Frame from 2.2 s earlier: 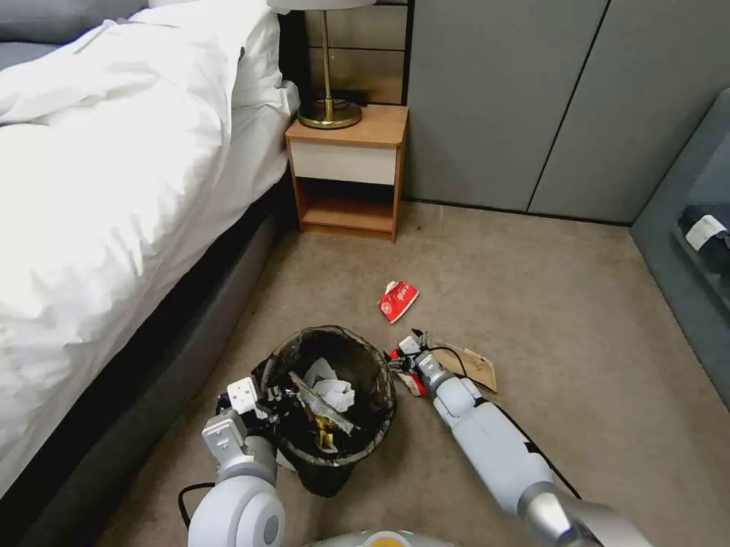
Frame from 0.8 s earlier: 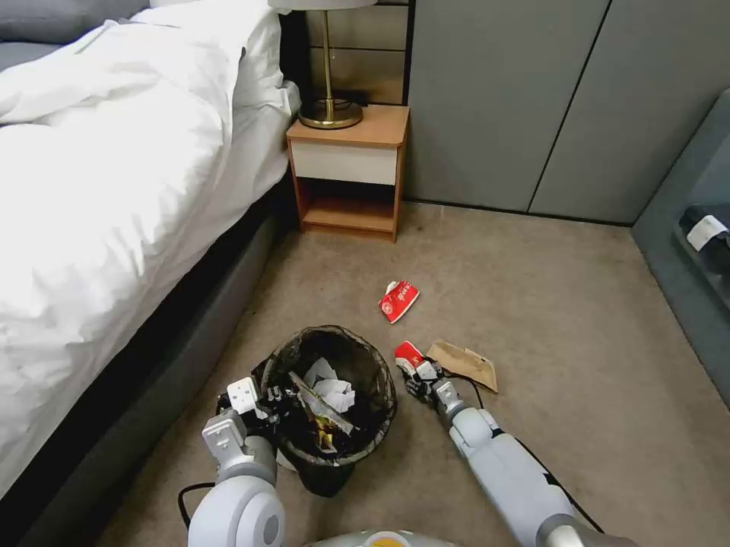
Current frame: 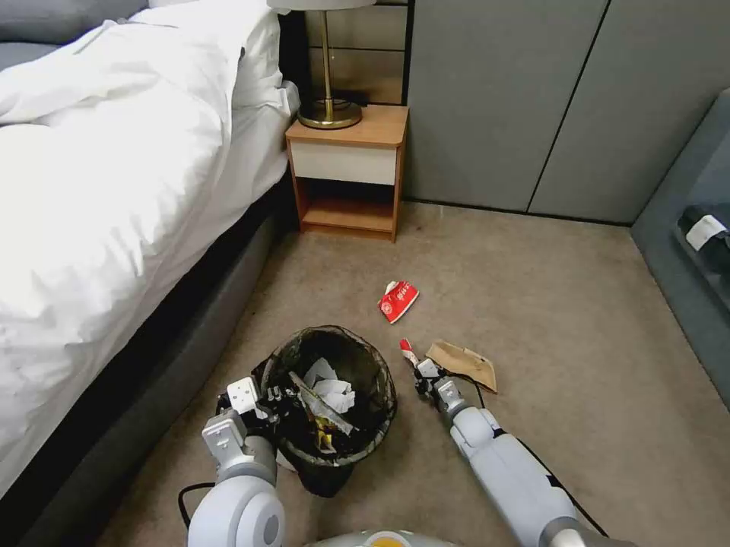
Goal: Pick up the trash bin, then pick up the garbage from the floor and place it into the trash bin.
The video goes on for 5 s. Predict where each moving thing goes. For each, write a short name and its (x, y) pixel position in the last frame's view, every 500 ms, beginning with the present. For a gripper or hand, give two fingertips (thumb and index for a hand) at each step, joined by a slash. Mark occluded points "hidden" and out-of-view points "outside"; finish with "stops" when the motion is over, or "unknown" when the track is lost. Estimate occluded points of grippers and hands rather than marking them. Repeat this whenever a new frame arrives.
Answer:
black lined trash bin: (328, 407) (328, 407) (328, 407) (328, 407) (328, 407) (328, 407) (328, 407) (340, 407) (352, 407) (363, 407) (369, 406)
flattened red paper cup: (413, 358) (411, 320) (364, 365) (328, 399) (334, 390) (324, 378) (325, 382) (339, 385) (354, 388) (366, 393) (370, 401)
robot's left gripper: (249, 388)/(287, 371) (249, 388)/(287, 371) (249, 388)/(287, 371) (249, 388)/(287, 371) (249, 388)/(287, 371) (249, 388)/(287, 371) (249, 388)/(287, 371) (249, 388)/(287, 371) (268, 369)/(307, 359) (286, 366)/(329, 358) (285, 367)/(328, 358)
robot's right gripper: (414, 359)/(414, 359) (410, 315)/(410, 315) (343, 328)/(343, 328) (327, 405)/(326, 405) (338, 385)/(325, 400) (347, 365)/(311, 406) (377, 308)/(323, 350) (587, 226)/(498, 238) (592, 318)/(526, 312) (586, 311)/(520, 307) (580, 307)/(514, 305)

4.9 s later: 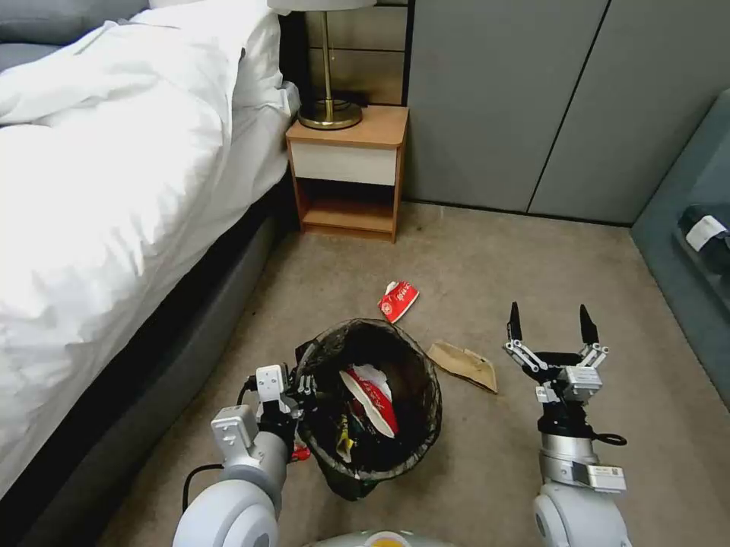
black lined trash bin: (370, 406) (365, 406) (364, 402) (364, 399) (360, 397) (356, 394) (356, 395) (357, 397) stops
flattened red paper cup: (371, 401) (366, 401) (365, 398) (365, 396) (361, 394) (357, 392) (356, 392) (357, 395) stops
brown paper bag: (463, 365) (465, 369) (479, 427) (490, 473) stops
crushed red and white paper cup: (398, 301) (399, 304) (404, 343) (407, 373) stops
robot's left gripper: (286, 367)/(329, 358) (284, 367)/(326, 358) (282, 366)/(324, 357) (281, 364)/(323, 354) (278, 365)/(320, 355) (272, 362)/(315, 351) (272, 362)/(315, 350) (274, 363)/(317, 352) stops
robot's right gripper: (581, 308)/(515, 305) (575, 308)/(510, 307) (573, 303)/(507, 305) (566, 293)/(499, 298) (555, 295)/(492, 307) (520, 314)/(471, 341) (484, 392)/(463, 440) (490, 437)/(480, 492) (507, 445)/(494, 491) (513, 456)/(501, 490) (505, 462)/(501, 472)

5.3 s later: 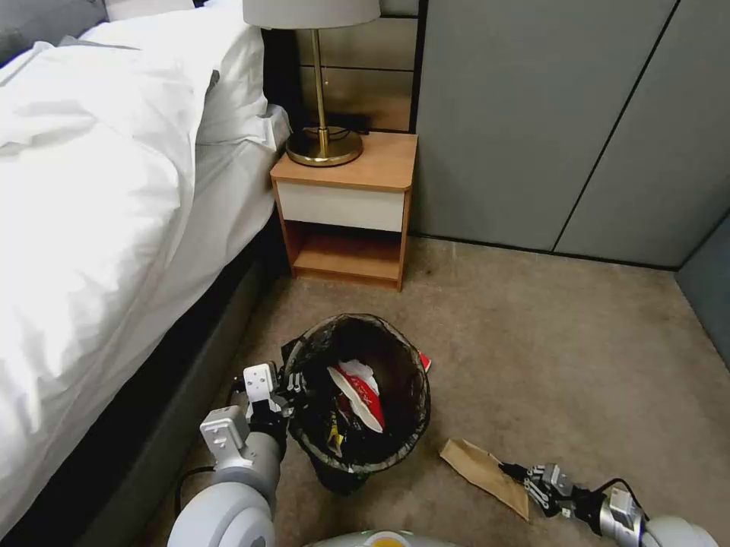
black lined trash bin: (358, 400) (358, 400) (357, 399) (363, 407) (367, 410) (367, 410) (366, 408) (360, 405) (351, 402) (342, 399) (335, 392)
brown paper bag: (487, 475) (481, 464) (494, 360) (469, 276) (354, 353) (351, 377) (353, 394) (354, 396) (345, 394) (336, 391) (330, 384)
robot's left gripper: (274, 366)/(317, 355) (274, 366)/(317, 355) (274, 365)/(317, 354) (274, 365)/(317, 354) (285, 371)/(326, 360) (290, 373)/(332, 363) (288, 369)/(330, 359) (284, 369)/(326, 359) (269, 371)/(311, 360) (259, 368)/(302, 355) (255, 363)/(298, 350)
robot's right gripper: (503, 466)/(502, 466) (499, 453)/(499, 453) (514, 369)/(514, 369) (522, 342)/(522, 343) (427, 320)/(427, 320) (374, 378)/(374, 379) (392, 374)/(377, 395) (414, 362)/(383, 414) (482, 263)/(419, 306) (530, 328)/(470, 349) (530, 320)/(473, 338)

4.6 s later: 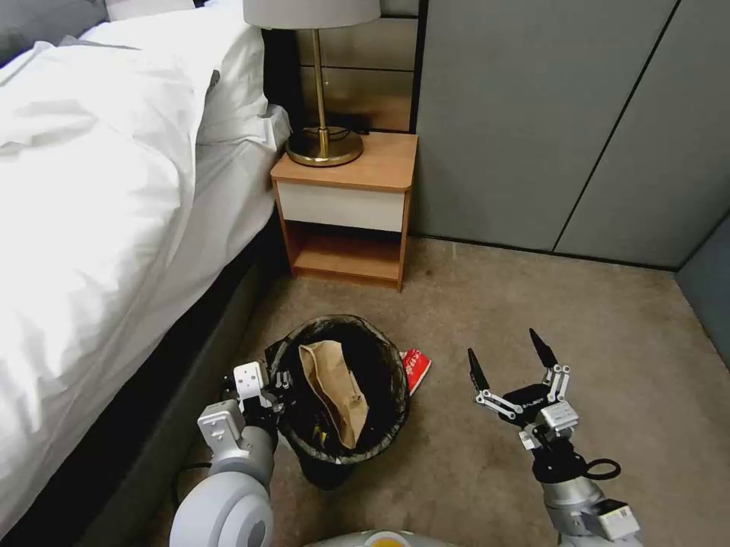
black lined trash bin: (340, 399) (333, 389) (321, 378) (313, 375) (315, 381) (317, 382) (319, 383) (319, 384) (319, 383) (321, 387) (324, 392)
brown paper bag: (334, 391) (327, 382) (316, 372) (309, 368) (310, 374) (312, 375) (314, 376) (315, 377) (317, 377) (319, 381) (321, 386)
crushed red and white paper cup: (407, 376) (407, 376) (407, 376) (407, 376) (407, 376) (407, 376) (407, 376) (404, 373) (402, 366) (397, 330) (392, 288)
robot's left gripper: (259, 367)/(302, 355) (252, 362)/(295, 348) (235, 355)/(277, 338) (231, 359)/(273, 340) (232, 363)/(273, 345) (232, 364)/(274, 345) (236, 365)/(277, 346) (237, 365)/(278, 346) (239, 364)/(281, 346) (241, 364)/(282, 346) (245, 368)/(286, 350)
robot's right gripper: (530, 332)/(471, 352) (529, 317)/(473, 335) (499, 281)/(453, 281) (424, 303)/(387, 302) (425, 326)/(389, 329) (425, 349)/(390, 351) (418, 364)/(383, 365) (408, 363)/(381, 364) (403, 357)/(394, 358) (402, 353)/(402, 353) (422, 292)/(422, 292)

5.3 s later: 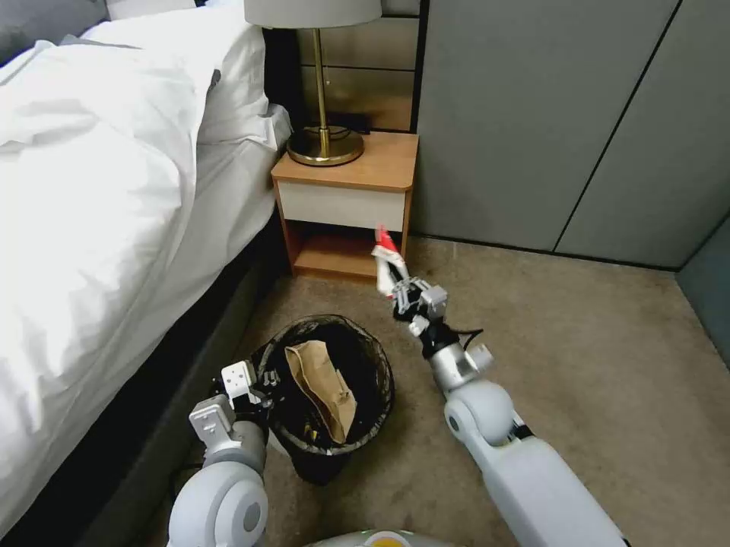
brown paper bag: (322, 389) (322, 389) (323, 387) (327, 393) (333, 391) (339, 389) stops
crushed red and white paper cup: (389, 262) (341, 354) (351, 391) (349, 378) (354, 379) stops
robot's right gripper: (390, 258)/(390, 258) (344, 357)/(344, 358) (352, 390)/(352, 390) (350, 375)/(343, 384) (351, 359)/(325, 394) (374, 365)/(340, 406) (403, 372)/(360, 391) (408, 375)/(365, 392) (413, 344)/(366, 364) (461, 287)/(401, 304) (493, 312)/(436, 319)

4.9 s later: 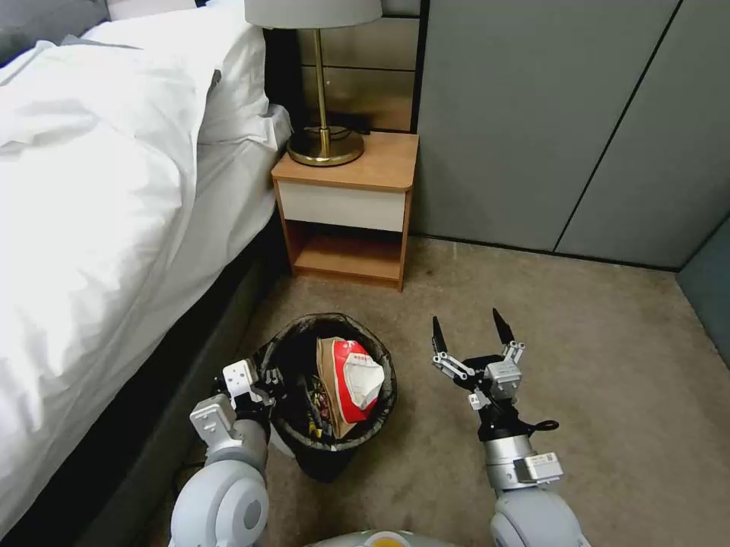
black lined trash bin: (327, 393) (332, 394) (338, 403) (341, 407) (343, 407) (341, 406) (339, 403) stops
brown paper bag: (339, 386) (342, 387) (348, 397) (351, 398) (354, 399) (352, 398) (348, 395) stops
crushed red and white paper cup: (357, 379) (362, 379) (367, 389) (371, 391) (374, 391) (372, 390) (369, 387) stops
human hand on the left: outside outside outside outside (71, 65)/(67, 75) (73, 65)/(68, 75) (78, 64)/(71, 75) (88, 60)/(82, 70) (104, 53)/(99, 63) (112, 51)/(107, 60) (113, 51)/(107, 62)
human hand on the right: outside outside outside outside (106, 66)/(116, 69) (108, 65)/(117, 68) (109, 66)/(118, 69) (118, 64)/(127, 67) (132, 58)/(141, 60) (137, 56)/(145, 57) (138, 56)/(146, 57)
second person's left hand: outside outside outside outside (146, 49)/(135, 60) (165, 39)/(159, 53) (182, 36)/(182, 48) outside outside outside outside
second person's right hand: outside outside outside (122, 40)/(132, 45) (207, 28)/(217, 28) (235, 14)/(248, 11) (237, 7)/(245, 11) (222, 10)/(230, 12) (216, 8)/(225, 6) outside outside
robot's right gripper: (493, 312)/(436, 320) (490, 308)/(433, 316) (483, 302)/(427, 311) (474, 304)/(418, 314) (468, 302)/(413, 313) (466, 300)/(411, 311) (468, 295)/(413, 304) (469, 293)/(414, 303) stops

